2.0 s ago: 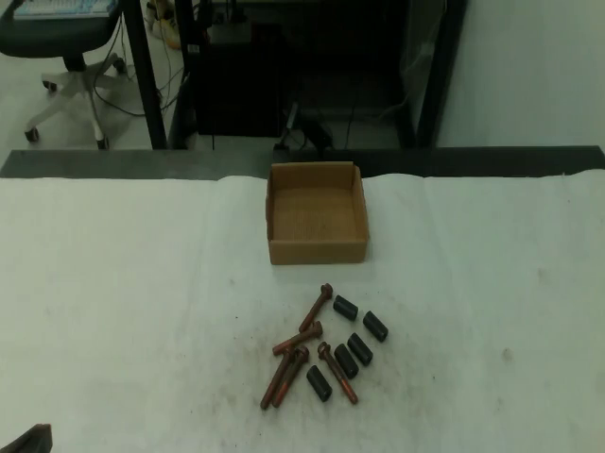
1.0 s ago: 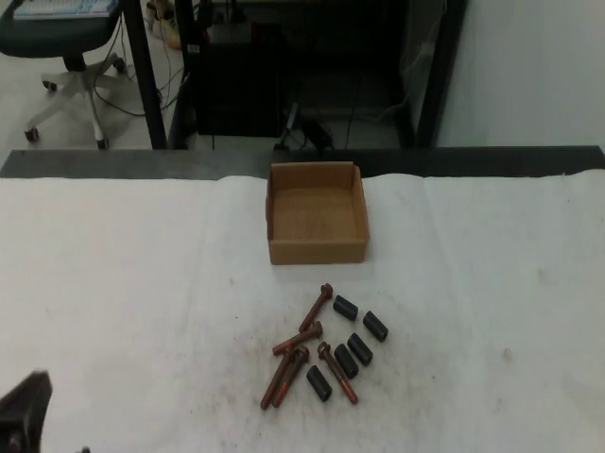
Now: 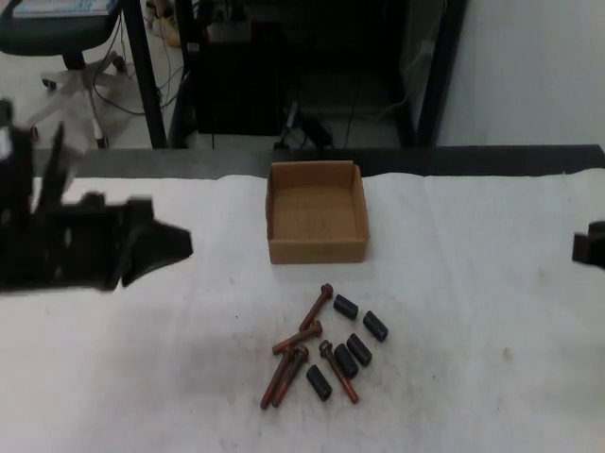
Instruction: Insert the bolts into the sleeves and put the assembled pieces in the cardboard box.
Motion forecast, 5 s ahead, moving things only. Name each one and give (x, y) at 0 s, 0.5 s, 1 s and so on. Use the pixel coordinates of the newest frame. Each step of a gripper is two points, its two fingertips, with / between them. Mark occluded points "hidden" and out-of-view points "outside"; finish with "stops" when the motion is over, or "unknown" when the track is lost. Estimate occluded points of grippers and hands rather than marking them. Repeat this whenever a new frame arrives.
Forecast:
left gripper: (189, 238)/(191, 247) (225, 212)/(225, 217) (225, 212)/(225, 217) (204, 223)/(202, 228) (159, 270)/(155, 274) (186, 272)/(181, 275) (216, 256)/(210, 265) (238, 262)/(237, 275) (277, 271)/(284, 284) (316, 279)/(332, 294) (317, 290)/(334, 302)
right gripper: (575, 243)/(574, 251) (566, 194)/(565, 201) (551, 207)/(549, 214) (543, 212)/(541, 220) (543, 213)/(541, 220) (506, 225)/(506, 233) (471, 257)/(472, 265) (467, 269)/(469, 277) (473, 261)/(475, 270) (478, 254)/(480, 263) (479, 252)/(481, 261)

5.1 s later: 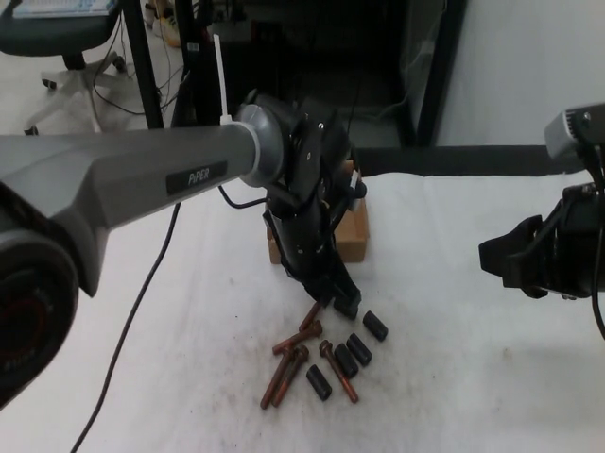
rusty bolt: (317, 307) (317, 307) (317, 307) (314, 308) (291, 243) (228, 197) (179, 270) (181, 263) stops
left gripper: (316, 293)/(333, 304) (316, 298)/(332, 308) (314, 302)/(329, 311) (314, 303)/(323, 311) (292, 234)/(301, 241) (230, 180)/(242, 188) (182, 245)/(195, 256) (185, 235)/(199, 245) stops
right gripper: (479, 252)/(481, 261) (479, 252)/(481, 261) (479, 252)/(481, 261) (481, 251)/(483, 261) (469, 245)/(471, 254) (416, 237)/(416, 247) (359, 250)/(353, 262) (352, 273)/(339, 288) (356, 287)/(343, 304) (355, 293)/(343, 310) (354, 295)/(342, 311)

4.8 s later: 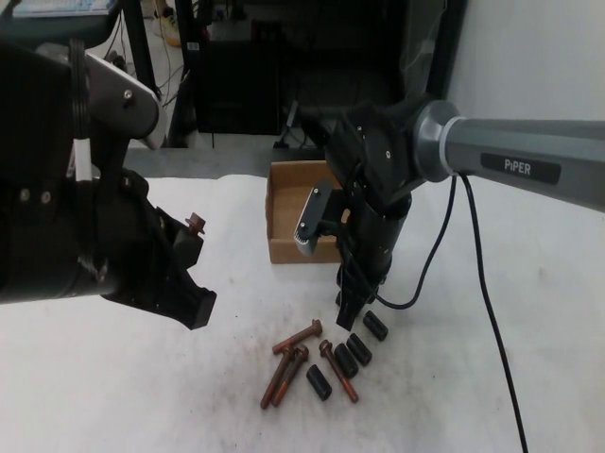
rusty bolt: (181, 263) (181, 263) (181, 263) (181, 263) (181, 263) (187, 243) (209, 201) (279, 128) (334, 63) (331, 36) (334, 34)
black sleeve: (347, 304) (347, 304) (347, 304) (347, 304) (347, 304) (333, 272) (318, 224) (337, 198) (351, 175) (346, 165) (338, 153)
left gripper: (185, 235)/(199, 245) (185, 235)/(199, 245) (185, 235)/(199, 245) (185, 235)/(199, 245) (185, 235)/(199, 245) (191, 213)/(206, 224) (214, 168)/(227, 179) (286, 90)/(295, 103) (342, 23)/(349, 36) (340, 0)/(344, 10) (344, 1)/(349, 7)
right gripper: (354, 293)/(342, 310) (354, 297)/(342, 313) (352, 297)/(340, 312) (352, 298)/(341, 311) (353, 299)/(343, 311) (336, 266)/(328, 279) (316, 217)/(312, 233) (333, 192)/(329, 211) (345, 171)/(342, 192) (341, 162)/(336, 183) (333, 151)/(327, 174)

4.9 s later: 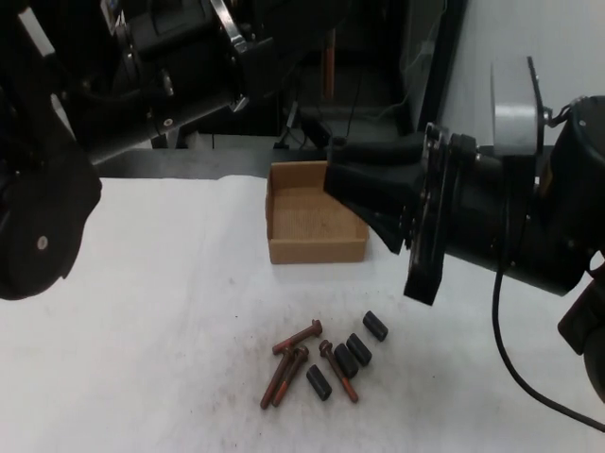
rusty bolt: (330, 31) (353, 47) (349, 59) (346, 70) (344, 69) (356, 72) (358, 41) (359, 32) (360, 38) stops
black sleeve: (337, 157) (342, 140) (341, 145) (340, 151) (340, 150) (340, 152) (340, 151) (341, 146) (348, 134) stops
left gripper: (340, 0)/(345, 4) (360, 5)/(365, 19) (358, 17)/(363, 31) (355, 29)/(361, 43) (354, 28)/(359, 42) (366, 33)/(372, 47) (369, 9)/(375, 20) (371, 0)/(377, 10) (371, 2)/(378, 14) stops
right gripper: (332, 155)/(326, 177) (337, 137)/(330, 160) (336, 142)/(329, 166) (335, 147)/(329, 171) (335, 146)/(329, 170) (335, 148)/(329, 172) (335, 147)/(329, 171) (336, 142)/(330, 165) (343, 131)/(336, 153) stops

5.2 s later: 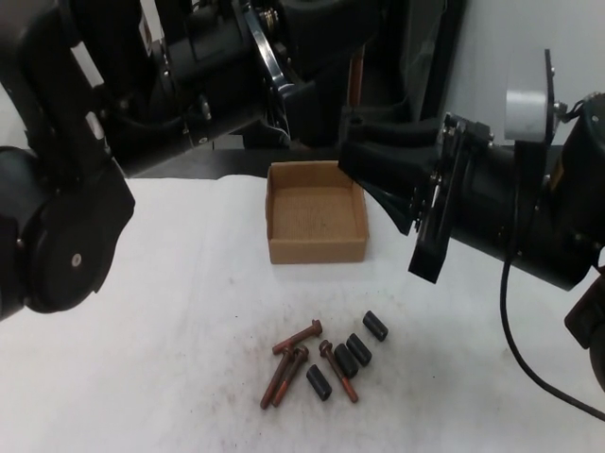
rusty bolt: (359, 40) (359, 40) (360, 46) (360, 59) (354, 132) (353, 141) (349, 116) (319, 134) (304, 202) (301, 212) (303, 214)
black sleeve: (353, 136) (353, 129) (354, 128) (354, 129) (354, 129) (354, 123) (349, 99) (317, 123) (302, 194) (302, 212) (304, 214)
left gripper: (371, 2)/(377, 16) (371, 2)/(377, 16) (372, 8)/(378, 23) (372, 19)/(378, 33) (360, 30)/(385, 51) (336, 22)/(362, 38) (227, 32)/(256, 34) (170, 163)/(196, 173) (167, 173)/(193, 187) (174, 188)/(201, 206) (219, 219)/(247, 240)
right gripper: (347, 133)/(340, 155) (348, 125)/(340, 148) (348, 125)/(340, 146) (348, 125)/(340, 147) (348, 125)/(340, 147) (348, 118)/(341, 140) (344, 92)/(337, 111) (313, 115)/(307, 129) (306, 183)/(293, 190) (311, 170)/(286, 174) (333, 132)/(310, 140)

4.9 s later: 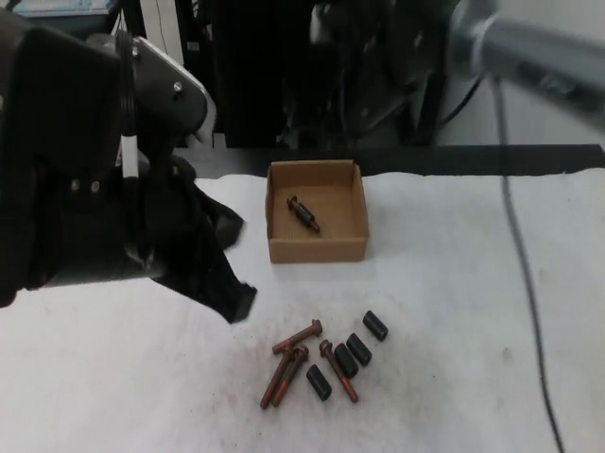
rusty bolt: (299, 337) (299, 337) (299, 337) (299, 337) (299, 337) (299, 337) (298, 338) (298, 339) (299, 340) (279, 304) (226, 210)
left gripper: (210, 209)/(238, 229) (255, 261)/(280, 281) (318, 293)/(335, 310) (315, 302)/(326, 322) (306, 315)/(316, 336) (303, 323)/(312, 343) (302, 329)/(310, 349) (302, 332)/(310, 351) (305, 334)/(311, 348) (287, 294)/(291, 305) (234, 189)/(240, 200)
right gripper: (313, 128)/(288, 135) (413, 144)/(397, 162) (533, 209)/(532, 230) (540, 229)/(540, 251) (539, 229)/(539, 252) (538, 230)/(538, 253) (537, 230)/(537, 253) (536, 230)/(536, 253) (536, 230)/(536, 253) (510, 241)/(512, 263) (446, 267)/(454, 289)

